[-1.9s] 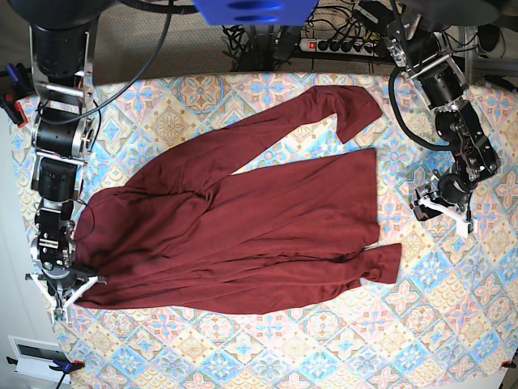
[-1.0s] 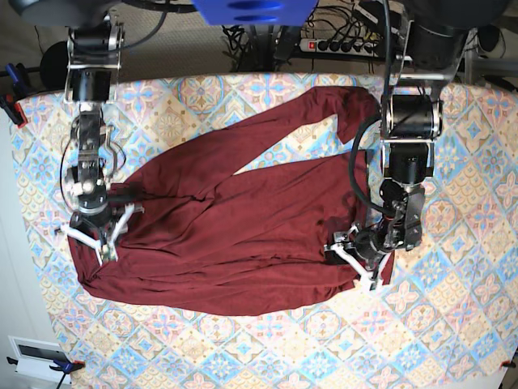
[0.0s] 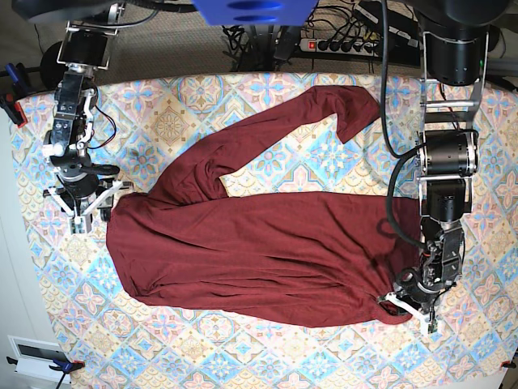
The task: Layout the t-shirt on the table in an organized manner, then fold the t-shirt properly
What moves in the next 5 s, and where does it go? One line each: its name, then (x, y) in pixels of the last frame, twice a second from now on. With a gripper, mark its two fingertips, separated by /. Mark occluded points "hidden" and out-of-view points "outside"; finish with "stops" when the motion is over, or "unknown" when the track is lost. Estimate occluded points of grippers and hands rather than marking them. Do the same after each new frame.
maroon long-sleeve shirt: (265, 231) (265, 231) (265, 231) (266, 232) (270, 235) (275, 239) (276, 239) (275, 239) (272, 236) (267, 231) (263, 226)
robot's left gripper: (407, 309)/(398, 311) (446, 248)/(431, 255) (397, 163)/(379, 161) (357, 133)/(339, 124) (401, 153)/(401, 153) (474, 154)/(473, 155) (472, 149)/(472, 149) (467, 149)/(466, 149) (464, 150)/(463, 150) (434, 142)/(433, 142) (435, 113)/(434, 112)
robot's right gripper: (107, 213)/(93, 213) (108, 212)/(94, 212) (108, 210)/(94, 211) (110, 199)/(96, 200) (109, 204)/(95, 205) (135, 193)/(120, 196) (145, 213)/(132, 212) (133, 206)/(118, 201) (132, 208)/(120, 203) (111, 195)/(110, 195) (91, 191)/(90, 191)

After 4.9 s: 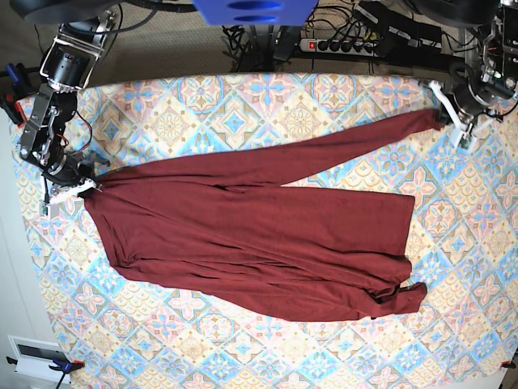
maroon long-sleeve shirt: (263, 228) (261, 221) (257, 218) (256, 216) (255, 215) (255, 215) (255, 215) (255, 215) (256, 214) (267, 206) (279, 196)
robot's left gripper: (434, 120)/(434, 119) (448, 113)/(447, 112) (442, 92)/(441, 92) (446, 88)/(444, 86) (432, 90)/(431, 88) (449, 154)/(447, 154) (428, 192)/(415, 195) (402, 204)/(390, 210) (393, 203)/(392, 203) (438, 184)/(438, 184) (452, 163)/(452, 163)
robot's right gripper: (93, 188)/(92, 188) (85, 188)/(84, 188) (85, 174)/(84, 173) (82, 177)/(81, 177) (81, 177)/(81, 177) (81, 177)/(81, 177) (82, 179)/(81, 179) (82, 179)/(81, 179) (82, 179)/(81, 178) (83, 182)/(83, 181) (87, 167)/(86, 167)

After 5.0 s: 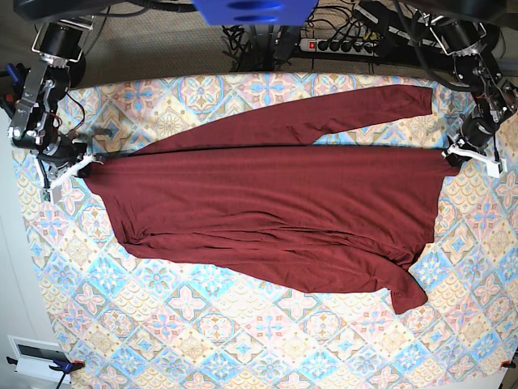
robot's left gripper: (452, 163)/(452, 163) (457, 130)/(444, 138) (448, 110)/(433, 116) (408, 106)/(399, 107) (375, 83)/(373, 82) (382, 90)/(380, 89) (386, 104)/(385, 103) (382, 111)/(381, 110) (388, 120)/(386, 119) (395, 125)/(393, 124) (395, 124)/(393, 124)
robot's right gripper: (87, 167)/(86, 167) (87, 167)/(86, 167) (93, 167)/(92, 167) (93, 167)/(92, 167) (92, 167)/(92, 167) (97, 164)/(87, 163) (108, 147)/(98, 145) (112, 157)/(104, 154) (183, 135)/(173, 138) (210, 115)/(203, 125) (209, 115)/(199, 129)

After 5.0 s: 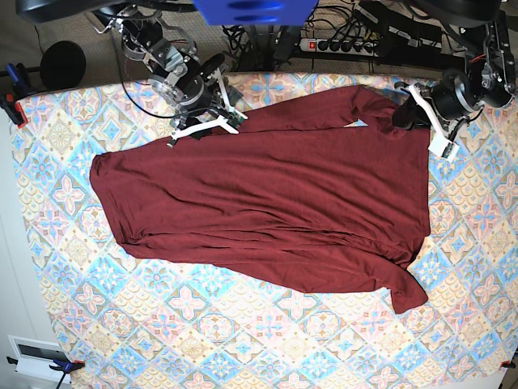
robot's left gripper: (395, 124)/(393, 124) (394, 124)/(393, 123) (399, 120)/(397, 119) (425, 124)/(424, 123) (441, 152)/(439, 151) (424, 147)/(422, 147) (420, 148)/(406, 150) (425, 145)/(411, 147) stops
robot's right gripper: (209, 115)/(199, 129) (210, 120)/(210, 121) (185, 92)/(185, 92) (162, 75)/(162, 75) (160, 84)/(160, 84) (169, 109)/(169, 109) (140, 129)/(131, 135) (124, 160)/(111, 160) (107, 143)/(95, 140) (114, 144)/(102, 142) (134, 165)/(121, 165)

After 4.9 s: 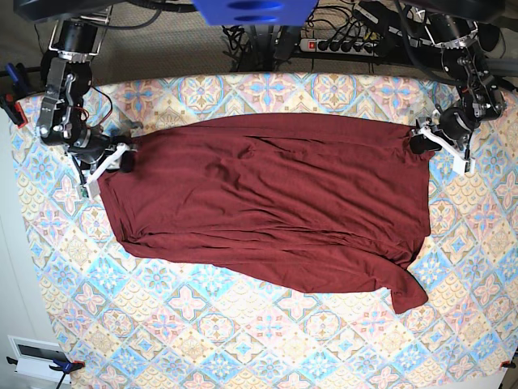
maroon long-sleeve shirt: (276, 199) (276, 199) (276, 199) (276, 199) (276, 199) (277, 200) (283, 203) (287, 206) (287, 207) (288, 209) (290, 211)
robot's left gripper: (428, 145)/(413, 147) (428, 146)/(414, 148) (431, 147)/(416, 149) (434, 146)/(419, 148) (434, 146)/(419, 148) (434, 146)/(419, 148) (434, 146)/(419, 148) (437, 150)/(422, 153) (433, 147)/(427, 148) (428, 160)/(427, 161) (449, 191)/(448, 191)
robot's right gripper: (131, 164)/(119, 164) (129, 157)/(128, 157) (110, 206)/(109, 206) (115, 157)/(97, 158) (120, 144)/(113, 144) (125, 163)/(125, 164) (121, 204)/(120, 204) (108, 201)/(107, 201) (108, 200)/(107, 200) (115, 199)/(114, 199) (115, 201)/(115, 201)

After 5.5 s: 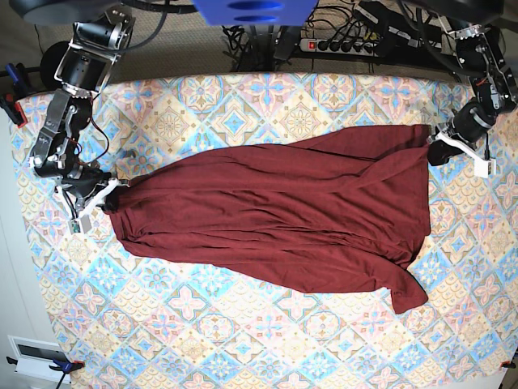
maroon long-sleeve shirt: (289, 211) (289, 211) (289, 211) (289, 210) (289, 210) (289, 210) (289, 210) (289, 210) (288, 210) (288, 221) (287, 223)
robot's left gripper: (430, 164)/(429, 164) (424, 167)/(424, 167) (424, 159)/(423, 159) (401, 144)/(400, 143) (443, 168)/(442, 168) (399, 163)/(395, 162) (442, 146)/(428, 146) (428, 136)/(415, 137) (403, 139)/(402, 139) (439, 175)/(438, 176) (438, 203)/(438, 204)

